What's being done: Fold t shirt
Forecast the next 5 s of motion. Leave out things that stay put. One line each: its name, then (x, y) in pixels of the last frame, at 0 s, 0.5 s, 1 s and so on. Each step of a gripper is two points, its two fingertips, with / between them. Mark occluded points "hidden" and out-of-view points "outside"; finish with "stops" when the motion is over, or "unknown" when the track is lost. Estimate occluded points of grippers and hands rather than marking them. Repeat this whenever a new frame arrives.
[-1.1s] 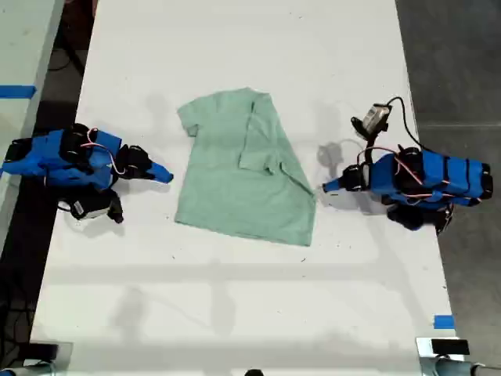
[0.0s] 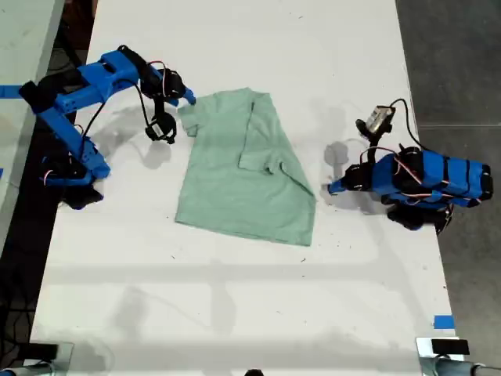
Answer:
robot's left gripper: (184, 99)/(193, 98) (191, 113)/(194, 113) (224, 119)/(224, 119) (238, 135)/(248, 137) (181, 140)/(181, 140) (176, 180)/(176, 180) (173, 185)/(174, 185) (174, 181)/(175, 182) stops
robot's right gripper: (330, 189)/(331, 189) (330, 189)/(331, 189) (330, 189)/(331, 189) (330, 189)/(331, 189) (331, 190)/(332, 190) (331, 190)/(332, 190) (327, 189)/(333, 191) (331, 197)/(338, 199) stops

